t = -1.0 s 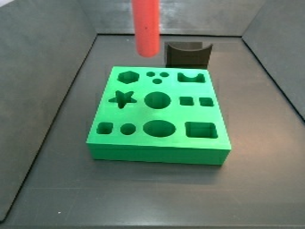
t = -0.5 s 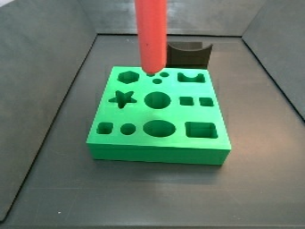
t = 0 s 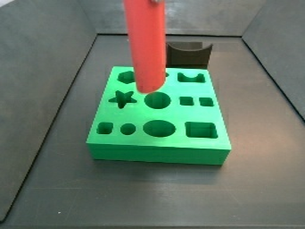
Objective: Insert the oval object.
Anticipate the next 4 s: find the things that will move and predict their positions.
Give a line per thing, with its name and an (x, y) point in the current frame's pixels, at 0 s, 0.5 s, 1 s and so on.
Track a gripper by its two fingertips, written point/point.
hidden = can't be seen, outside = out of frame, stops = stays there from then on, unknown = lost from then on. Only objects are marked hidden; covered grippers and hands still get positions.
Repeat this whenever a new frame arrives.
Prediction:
red oval peg: (146, 42) (141, 57) (149, 73) (159, 83) (162, 87) (160, 88) (162, 95) (168, 109) (173, 120)
green shape board: (159, 115) (159, 115) (159, 115) (159, 115) (159, 115) (158, 115) (160, 116) (163, 120) (166, 122)
robot gripper: (157, 1)/(142, 0) (150, 37)/(134, 25) (152, 64)/(142, 49) (156, 79)/(157, 63) (157, 84)/(164, 68) (155, 85)/(162, 70) (157, 93)/(164, 77) (165, 108)/(170, 92) (172, 120)/(175, 104)

